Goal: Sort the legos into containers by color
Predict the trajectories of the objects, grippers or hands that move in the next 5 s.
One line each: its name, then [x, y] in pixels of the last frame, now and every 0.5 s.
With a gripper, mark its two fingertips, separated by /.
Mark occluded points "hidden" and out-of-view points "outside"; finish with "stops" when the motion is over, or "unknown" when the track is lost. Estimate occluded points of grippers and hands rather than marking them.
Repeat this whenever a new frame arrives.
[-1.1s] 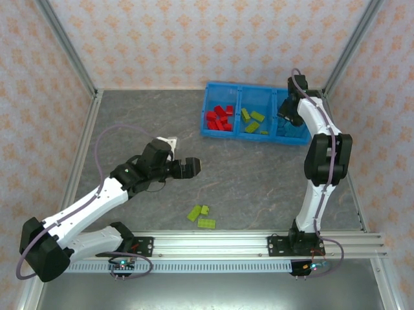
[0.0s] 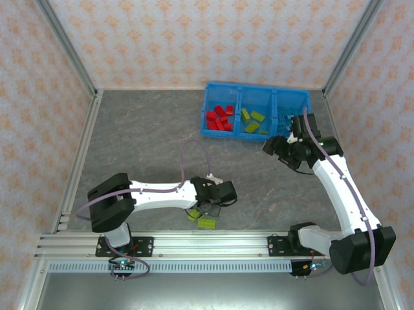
robot's left gripper: [202, 203]/[214, 208] [204, 206]/[209, 208] [224, 172]/[229, 173] [254, 111]/[260, 113] [244, 112]/[253, 115] [190, 158]/[199, 163] [188, 198]/[201, 207] [192, 206]/[200, 211] [219, 173]/[225, 176] [253, 117]/[259, 120] [250, 103]/[260, 108]
robot's right gripper: [267, 150]/[281, 159] [265, 159]/[279, 169] [261, 168]/[274, 178] [267, 158]/[280, 170] [269, 159]/[281, 171] [264, 160]/[277, 172] [263, 162]/[276, 174] [263, 162]/[276, 174] [264, 160]/[276, 172] [271, 154]/[282, 167] [275, 155]/[286, 168]

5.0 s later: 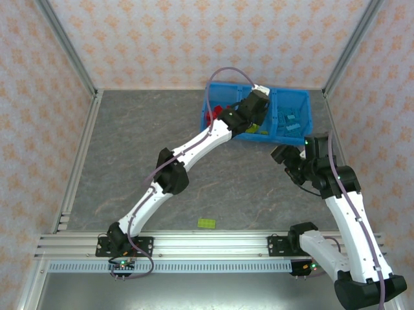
long lime green lego: [206, 223] [206, 223] [206, 223] [206, 223] hidden hidden hidden hidden [245, 122] stops
robot's left gripper: [250, 103]/[260, 108] [187, 108]/[198, 112] [145, 145]/[165, 155] [140, 154]/[162, 166] [145, 157]/[166, 171] [168, 167]/[184, 189] [167, 166]/[183, 188] [144, 152]/[170, 163] [119, 157]/[144, 156] [123, 151]/[145, 149] [123, 148]/[145, 145]
robot's right gripper: [275, 155]/[286, 168] [253, 171]/[269, 180] [201, 217]/[226, 218] [195, 224]/[214, 224] [208, 211]/[220, 213] [242, 149]/[253, 156] [248, 100]/[263, 108] [267, 111]/[290, 119] [283, 152]/[306, 157] [282, 144]/[303, 150] [281, 143]/[302, 148]

